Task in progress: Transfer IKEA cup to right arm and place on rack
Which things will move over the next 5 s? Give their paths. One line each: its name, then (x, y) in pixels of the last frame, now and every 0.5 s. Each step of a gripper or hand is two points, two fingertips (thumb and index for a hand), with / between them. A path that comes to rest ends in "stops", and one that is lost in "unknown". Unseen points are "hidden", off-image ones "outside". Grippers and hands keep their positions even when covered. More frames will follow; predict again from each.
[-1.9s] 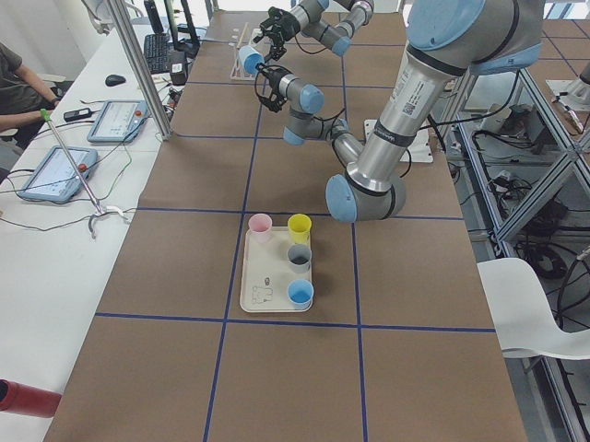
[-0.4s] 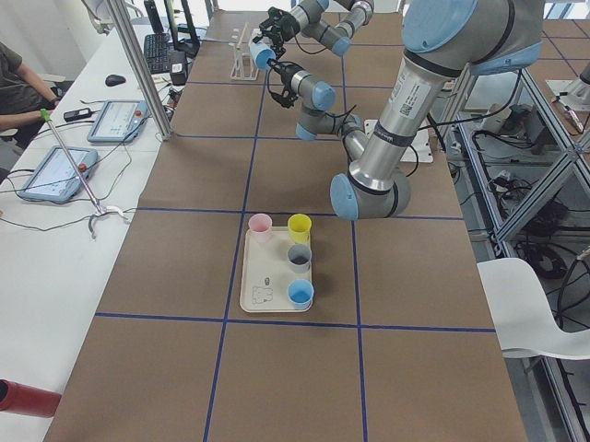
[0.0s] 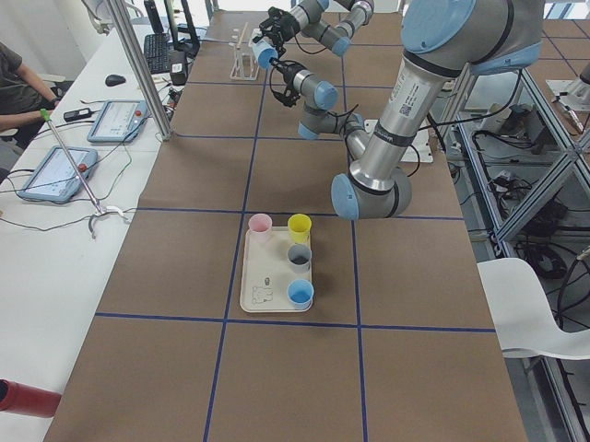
light blue cup: (265, 53) (265, 53) (264, 52) (261, 48) (258, 45) (251, 35) (240, 22) (243, 21) (248, 21) (253, 21) (255, 26)
robot's left gripper: (272, 61)/(271, 60) (272, 61)/(272, 61) (273, 61)/(272, 61) (275, 61)/(271, 59) (282, 66)/(267, 55) (281, 64)/(268, 51) (273, 68)/(262, 49) (264, 84)/(256, 61) (258, 100)/(252, 76) stops
robot's right gripper: (255, 45)/(263, 63) (255, 45)/(263, 63) (255, 45)/(263, 63) (254, 50)/(260, 63) (250, 44)/(256, 57) (231, 23)/(237, 36) (227, 16)/(232, 21) (236, 9)/(240, 6) (239, 9)/(243, 4) (245, 21)/(250, 14) (248, 28)/(252, 20)

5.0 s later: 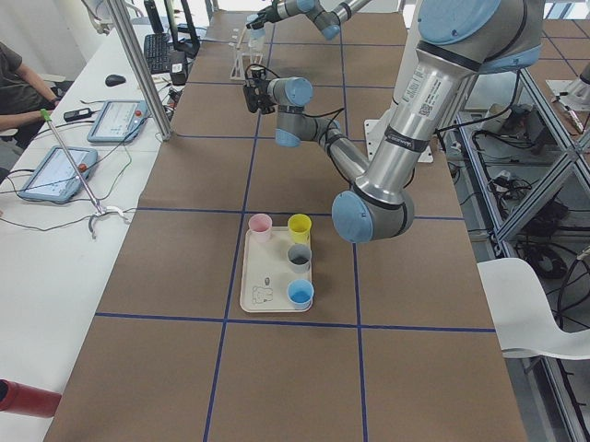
light blue cup: (255, 26) (255, 27) (255, 28) (255, 30) (255, 32) (255, 34) (255, 35) (256, 39) (257, 43) stops
robot's left gripper: (257, 104)/(251, 80) (257, 105)/(251, 80) (257, 106)/(251, 82) (257, 109)/(251, 85) (257, 111)/(251, 87) (258, 111)/(251, 87) (257, 111)/(251, 87) (257, 111)/(251, 87) (257, 110)/(251, 86) (252, 115)/(248, 89) (252, 152)/(254, 126)
robot's right gripper: (248, 27)/(252, 20) (248, 29)/(252, 21) (248, 31)/(252, 23) (248, 33)/(252, 25) (248, 35)/(252, 27) (249, 36)/(252, 27) (249, 35)/(252, 27) (249, 37)/(254, 25) (248, 32)/(253, 20) (253, 20)/(257, 12) (257, 17)/(263, 18)

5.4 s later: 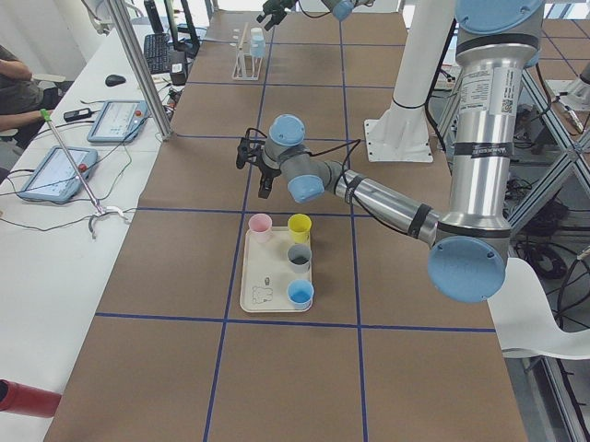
pink cup: (260, 227) (260, 227) (260, 227) (260, 227) (260, 227) (260, 227) (260, 227) (262, 222) (263, 218) (261, 207) (246, 171)
robot's left gripper: (261, 195)/(266, 170) (254, 223)/(263, 200) (246, 235)/(254, 213) (242, 247)/(250, 224) (242, 245)/(250, 222) (243, 242)/(252, 220) (250, 244)/(259, 222) (254, 245)/(263, 225) (259, 235)/(260, 232) (259, 219)/(259, 218) (233, 192)/(233, 192)
robot's right gripper: (259, 24)/(266, 31) (261, 34)/(269, 43) stops

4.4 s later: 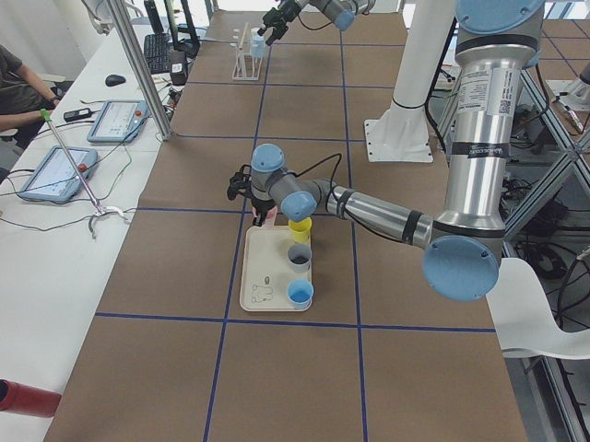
pink cup: (265, 215) (249, 179) (234, 144) (234, 114) (242, 86) (250, 59) (255, 50) (258, 47) (261, 45) (266, 44) (268, 43)
robot's left gripper: (261, 222)/(262, 222) (239, 202)/(239, 201) (227, 153)/(227, 152) (238, 122)/(237, 121) (248, 93)/(247, 92) (258, 68)/(257, 67) (263, 56)/(262, 56) (264, 53)/(264, 52) (269, 54)/(269, 54) (274, 52)/(273, 52) (277, 51)/(277, 50)

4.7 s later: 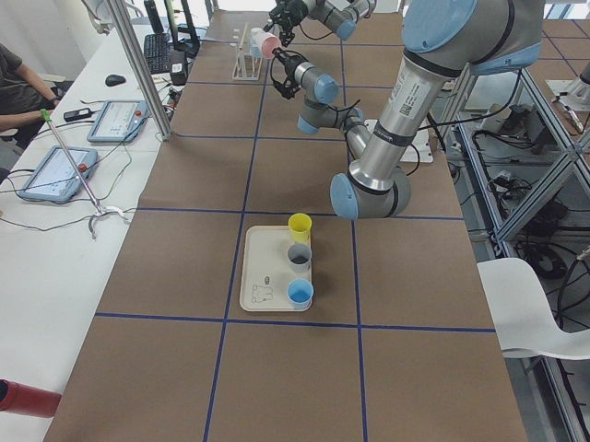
pink cup: (267, 43) (269, 43) (270, 43) (270, 42) (259, 35) (247, 28) (246, 26) (248, 26) (249, 26) (251, 30) (252, 35)
robot's left gripper: (275, 52)/(274, 52) (278, 50)/(278, 49) (279, 48)/(278, 47) (284, 50)/(274, 40) (286, 53)/(272, 38) (279, 59)/(270, 40) (265, 82)/(258, 59) (257, 104)/(253, 79) (257, 108)/(253, 84) stops
robot's right gripper: (266, 34)/(274, 51) (266, 35)/(274, 52) (265, 35)/(273, 52) (264, 37)/(270, 50) (255, 27)/(261, 41) (240, 22)/(246, 31) (235, 21)/(240, 22) (238, 23)/(244, 17) (244, 30)/(251, 21) (245, 37)/(252, 28) (246, 40)/(252, 30)

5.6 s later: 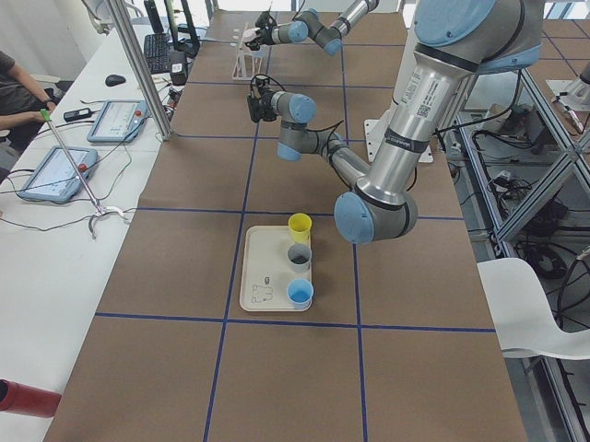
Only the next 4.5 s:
pink cup: (253, 41) (254, 47) (256, 53) stops
person's hand: (53, 103)/(53, 110) (51, 105)/(51, 112) (49, 107)/(50, 114) (47, 108)/(48, 115) (46, 109)/(47, 115) (47, 109)/(47, 115) (49, 108)/(48, 114) (55, 100)/(56, 105) (60, 94)/(63, 98) (60, 95)/(62, 98)
robot's left gripper: (258, 109)/(254, 85) (258, 109)/(254, 85) (258, 109)/(254, 85) (250, 110)/(246, 85) (234, 134)/(234, 108) (244, 200)/(251, 175) (262, 256)/(275, 231) (270, 296)/(287, 274) (278, 311)/(295, 288) (279, 317)/(296, 293)
robot's right gripper: (247, 45)/(254, 35) (249, 48)/(255, 38) (249, 50)/(257, 37) (249, 38)/(257, 29) (254, 29)/(263, 27) (253, 22)/(262, 28) (251, 23)/(261, 33) (250, 28)/(260, 39) stops

